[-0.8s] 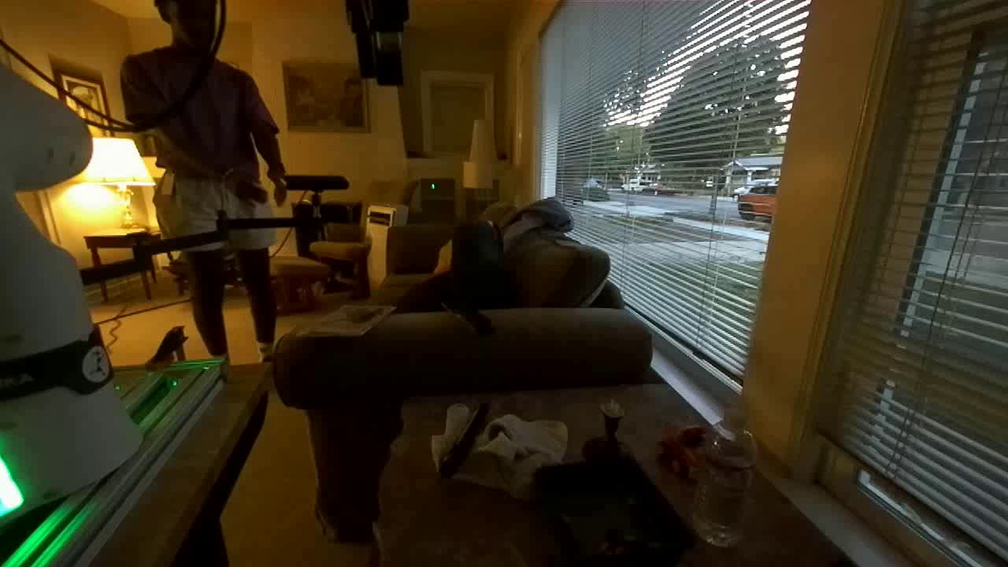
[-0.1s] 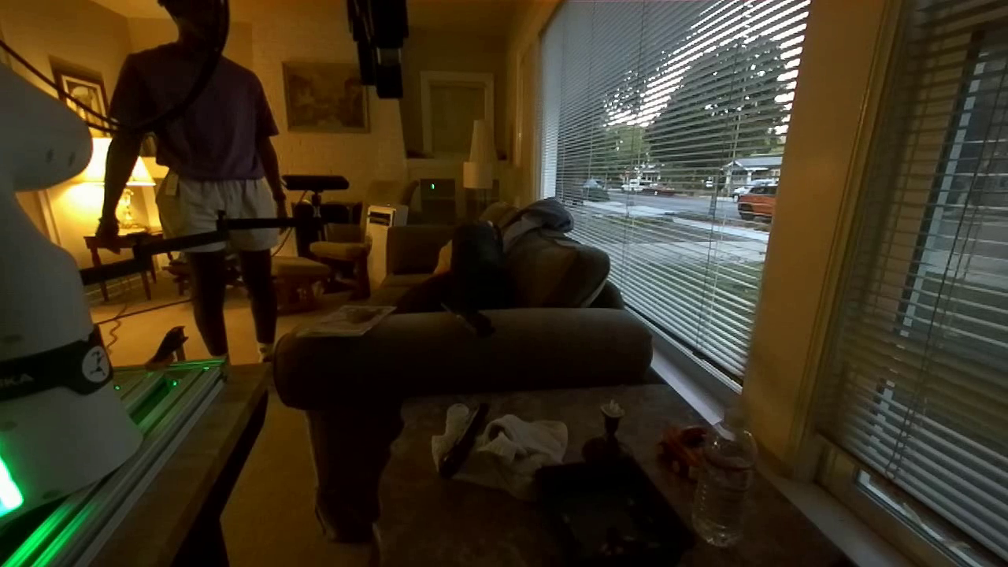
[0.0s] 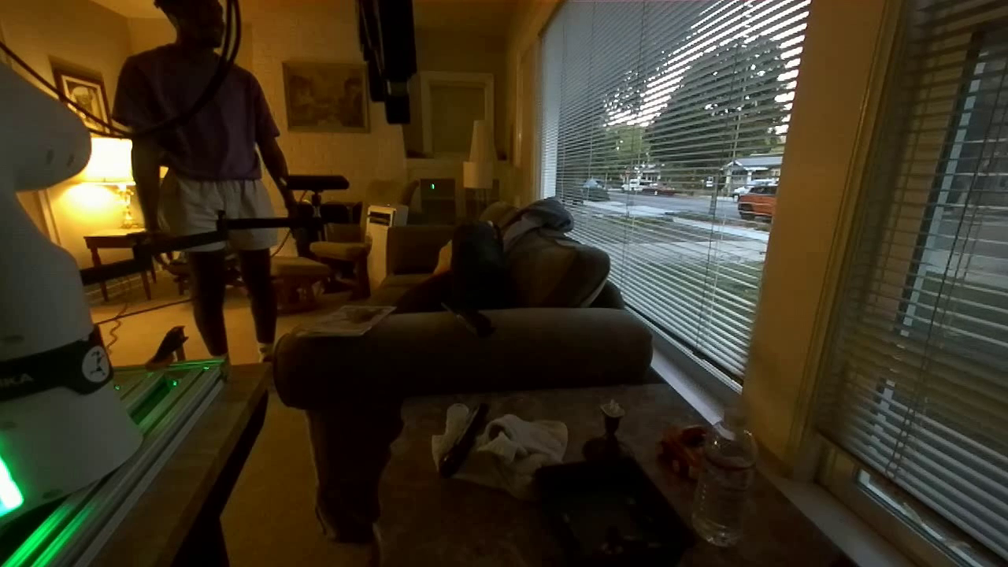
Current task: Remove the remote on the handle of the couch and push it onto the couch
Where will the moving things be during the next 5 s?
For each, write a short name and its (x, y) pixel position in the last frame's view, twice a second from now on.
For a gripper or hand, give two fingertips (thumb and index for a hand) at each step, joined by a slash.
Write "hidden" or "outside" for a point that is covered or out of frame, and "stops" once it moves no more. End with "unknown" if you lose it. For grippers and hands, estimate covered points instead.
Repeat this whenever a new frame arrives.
human hand on the left: (167, 247)/(164, 260) (140, 244)/(136, 256) (149, 245)/(147, 257) (212, 231)/(215, 243) (172, 222)/(169, 234) (200, 216)/(199, 228) (251, 218)/(254, 230) (229, 241)/(228, 254) (239, 245)/(237, 259) (208, 241)/(206, 254) (176, 243)/(175, 255)
human hand on the right: (291, 214)/(298, 224) (283, 217)/(288, 227) (283, 217)/(288, 226) (286, 209)/(289, 218) (271, 200)/(274, 210) (279, 198)/(282, 208) (293, 199)/(297, 209) (300, 201)/(305, 210) (302, 204)/(307, 213) (299, 210)/(304, 221) (288, 221)/(293, 232)
gripper: (398, 122)/(383, 103) (434, 211)/(420, 179) (418, 248)/(413, 214) (418, 250)/(415, 215) (431, 251)/(432, 215) (438, 269)/(448, 237) (444, 294)/(459, 263) (453, 311)/(470, 282) (452, 321)/(471, 293) stops

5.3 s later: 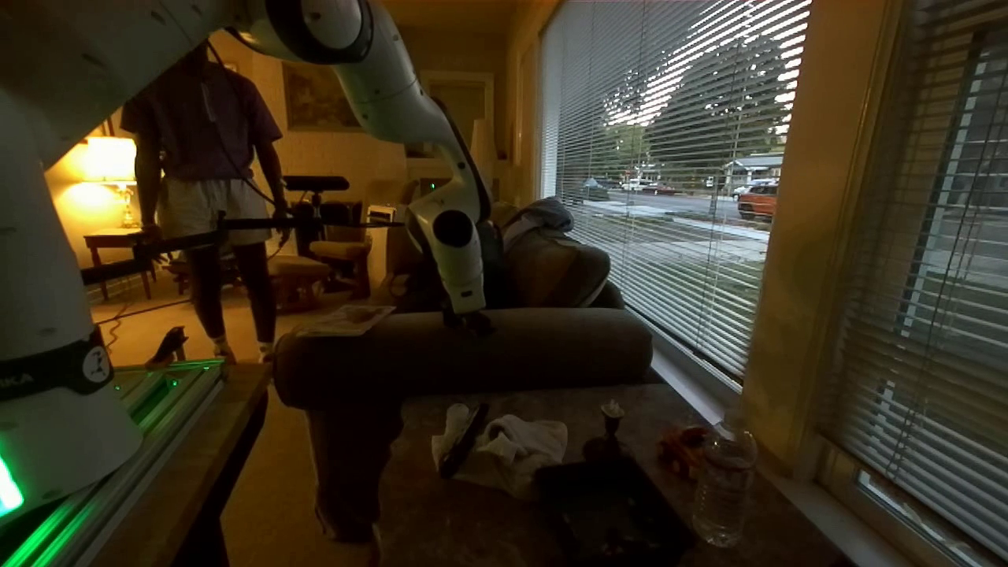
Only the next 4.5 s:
human hand on the right: (279, 230)/(283, 241) (254, 233)/(257, 242) (253, 234)/(255, 243) (254, 235)/(255, 244) (254, 235)/(255, 244) (253, 235)/(255, 244) (251, 234)/(253, 243) (250, 232)/(252, 241) (250, 228)/(253, 238) (258, 229)/(262, 240)
gripper: (459, 324)/(478, 297) (468, 326)/(485, 298) (479, 320)/(492, 291) (488, 310)/(498, 280) (487, 300)/(493, 270) (481, 294)/(485, 264) (462, 305)/(468, 277) (448, 301)/(456, 277) (422, 261)/(429, 249) (400, 219)/(404, 222)

